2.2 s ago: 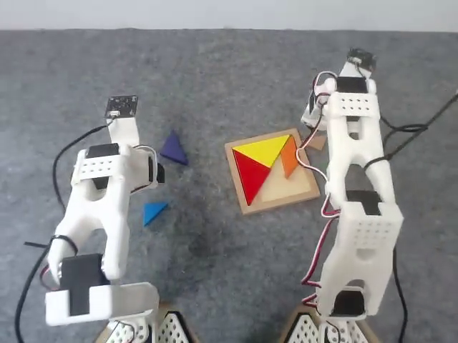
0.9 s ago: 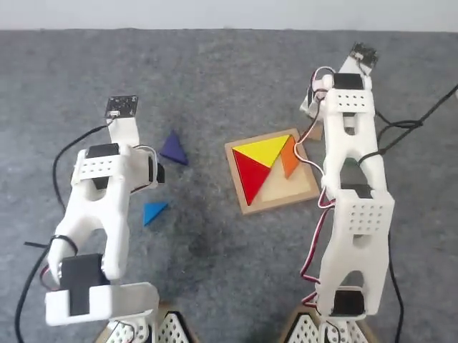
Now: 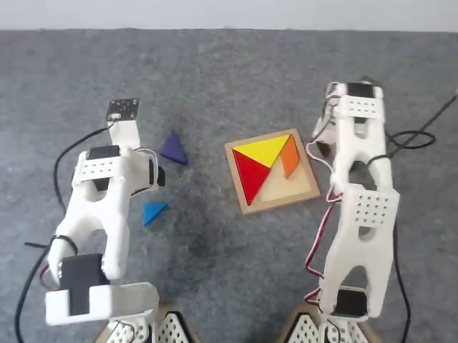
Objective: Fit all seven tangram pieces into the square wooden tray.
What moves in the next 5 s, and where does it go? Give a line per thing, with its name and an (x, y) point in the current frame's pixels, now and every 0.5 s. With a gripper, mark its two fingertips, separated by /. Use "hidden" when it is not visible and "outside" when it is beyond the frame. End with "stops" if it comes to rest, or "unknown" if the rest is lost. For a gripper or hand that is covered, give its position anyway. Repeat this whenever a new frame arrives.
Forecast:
right gripper: (325, 149)/(341, 152) (324, 149)/(341, 146) (326, 154)/(338, 143) (331, 154)/(343, 143) (331, 152)/(343, 142) (328, 153)/(339, 143) (325, 154)/(335, 144) (319, 156)/(328, 146) (321, 154)/(329, 146) (324, 144)/(332, 137) (277, 161)/(285, 153)

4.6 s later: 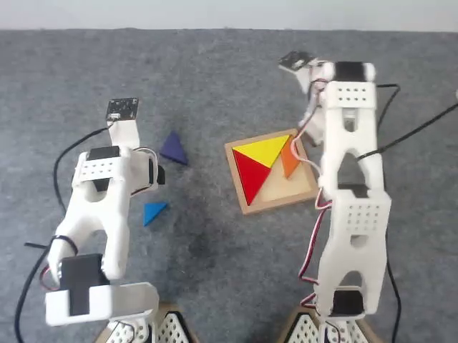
right gripper: (325, 142)/(333, 135) (266, 165)/(273, 157) (260, 166)/(269, 159) (255, 166)/(265, 161) (254, 167)/(264, 161) (256, 168)/(265, 160) (258, 169)/(267, 161) (255, 173)/(264, 165) (251, 177)/(260, 169) (258, 175)/(266, 168) (264, 170)/(274, 163)

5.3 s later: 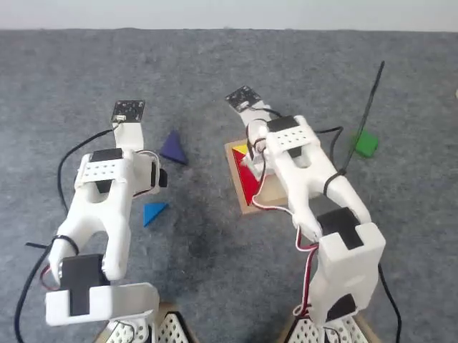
small tan triangle: (253, 161) (255, 161) hidden hidden hidden hidden hidden hidden hidden hidden (274, 173)
left gripper: (138, 177)/(130, 177) (138, 177)/(130, 178) (141, 177)/(133, 178) (141, 177)/(133, 178) (141, 177)/(133, 178) (141, 177)/(133, 178) (141, 177)/(133, 178) (141, 178)/(133, 178) (142, 178)/(135, 178) (143, 178)/(136, 178) (154, 180)/(146, 178)
right gripper: (266, 169)/(277, 161) (276, 148)/(288, 141) (250, 165)/(262, 156) (252, 170)/(264, 161) (255, 175)/(265, 166) (266, 181)/(274, 173) (281, 184)/(289, 177) (284, 188)/(292, 181) (282, 188)/(289, 181) (279, 178)/(287, 171) (281, 168)/(290, 163)

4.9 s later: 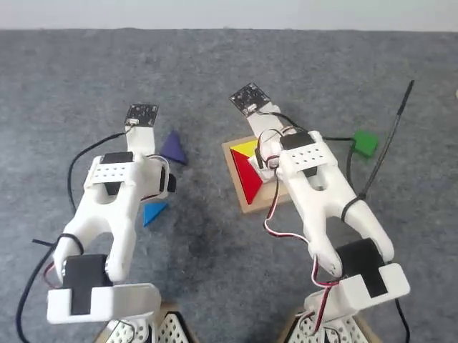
left gripper: (147, 180)/(140, 179) (178, 177)/(170, 175) (198, 174)/(190, 171) (174, 168)/(166, 167) (150, 162)/(142, 163) (140, 159)/(132, 161) stops
right gripper: (274, 165)/(282, 159) (311, 182)/(320, 178) (336, 193)/(345, 191) (311, 184)/(320, 182) (286, 175)/(295, 174) (271, 176)/(280, 174) (263, 183)/(271, 180) (265, 183)/(273, 180) (269, 182)/(277, 179) (274, 180)/(281, 177) (274, 182)/(281, 179)

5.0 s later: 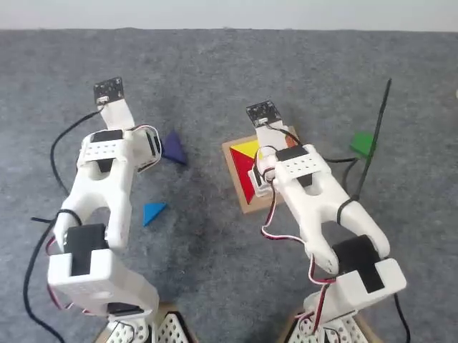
right gripper: (274, 182)/(281, 179) (274, 181)/(281, 178) (266, 184)/(273, 182) (268, 184)/(275, 181) (269, 183)/(276, 180) (271, 184)/(278, 182) (274, 184)/(281, 182) (278, 173)/(285, 170) (276, 177)/(283, 174) (272, 186)/(279, 183) (275, 183)/(282, 180)

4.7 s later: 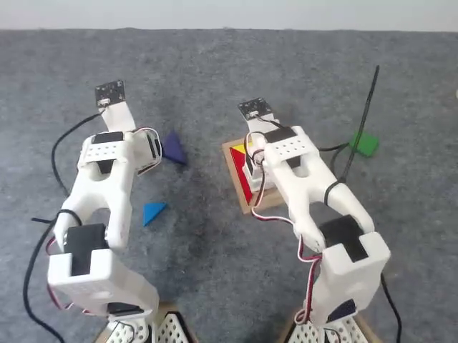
small tan triangle: (271, 186) (277, 185) (279, 182) (277, 178) hidden hidden hidden hidden hidden hidden (269, 166)
right gripper: (270, 184)/(278, 182) (278, 182)/(285, 179) (281, 180)/(288, 177) (278, 178)/(285, 175) (277, 177)/(284, 174) (276, 178)/(283, 174) (277, 169)/(283, 165) (277, 160)/(283, 155) (276, 158)/(279, 152) (274, 158)/(274, 151) (272, 151)/(273, 144)

